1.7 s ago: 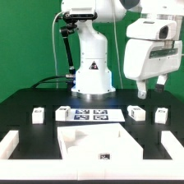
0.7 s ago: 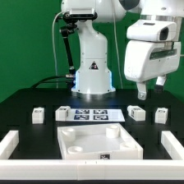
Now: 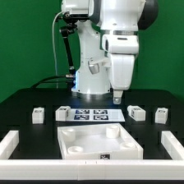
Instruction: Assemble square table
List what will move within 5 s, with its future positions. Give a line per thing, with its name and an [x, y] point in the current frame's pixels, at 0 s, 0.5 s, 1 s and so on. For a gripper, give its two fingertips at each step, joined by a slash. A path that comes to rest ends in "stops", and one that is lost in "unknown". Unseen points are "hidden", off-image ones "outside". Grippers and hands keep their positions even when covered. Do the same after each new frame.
white square tabletop: [98, 144] [98, 144] [99, 144] [104, 143] [109, 143] [116, 143] [134, 147] stops
gripper: [117, 103]/[113, 96] [103, 122]/[98, 112] [96, 135]/[93, 125] [94, 131]/[94, 129] [94, 131]/[94, 129] [126, 134]/[125, 133] [136, 137]/[136, 136] [137, 143]/[135, 132] [137, 144]/[134, 131] [136, 126]/[140, 116] [151, 106]/[165, 102]

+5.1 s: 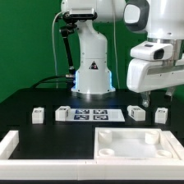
white table leg: [162, 116] [162, 116] [162, 116] [162, 116] [162, 116] [162, 116] [162, 116] [162, 113] [161, 105] [159, 93] [163, 87]
gripper: [150, 106]/[166, 102] [148, 110]/[171, 108] [148, 113]/[172, 112] [147, 110]/[171, 111] [149, 111]/[173, 114] [152, 114]/[175, 117] [152, 116]/[172, 120] [157, 117]/[167, 119] [158, 108]/[169, 109] [152, 92]/[164, 93] [157, 87]/[170, 87]

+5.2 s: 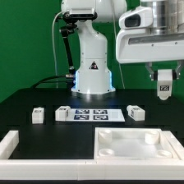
white table leg: [164, 84] [175, 90] [182, 96] [176, 105] [173, 110] [166, 124] [168, 131] [167, 133] [166, 134] [165, 136] [165, 136]
gripper: [157, 78]/[171, 78] [162, 82]/[176, 80] [178, 84]/outside [171, 93]/outside [167, 99]/[182, 97] [159, 114]/[174, 113] [161, 120]/[175, 119] [160, 126]/[175, 125] [160, 126]/[175, 125] [153, 126]/[180, 124] [150, 126]/[182, 124]

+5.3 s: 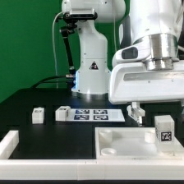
gripper: [147, 126]/[181, 125] [148, 129]/[181, 126] [148, 128]/[180, 126] [156, 128]/[172, 128] [160, 127]/[173, 130] [167, 127]/[174, 132] [157, 125]/[182, 132] [152, 128]/outside [159, 130]/[180, 132] [159, 130]/[172, 134] [165, 129]/[170, 134]

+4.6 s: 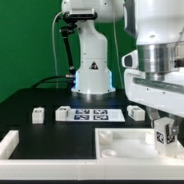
gripper: [160, 130]/[170, 134] [164, 129]/[171, 135] [154, 129]/[182, 135] [149, 133]/outside [159, 133]/[175, 134] [159, 132]/[170, 135] [166, 132]/[170, 137] [154, 129]/[181, 137] [152, 133]/outside [162, 133]/[178, 135] [168, 132]/[176, 137]

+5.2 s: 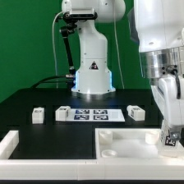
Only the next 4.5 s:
white table leg: [169, 139] [168, 139] [168, 139] [167, 139] [167, 139] [167, 139] [167, 139] [168, 139] [166, 139] [164, 139]
gripper: [171, 134]/[175, 139] [163, 131]/[182, 139] [153, 133]/outside [154, 135]/[182, 136] [158, 134]/[172, 137] [160, 132]/[165, 137] [161, 131]/[165, 138] [156, 131]/[181, 139] [146, 136]/[180, 138] [156, 136]/[170, 138]

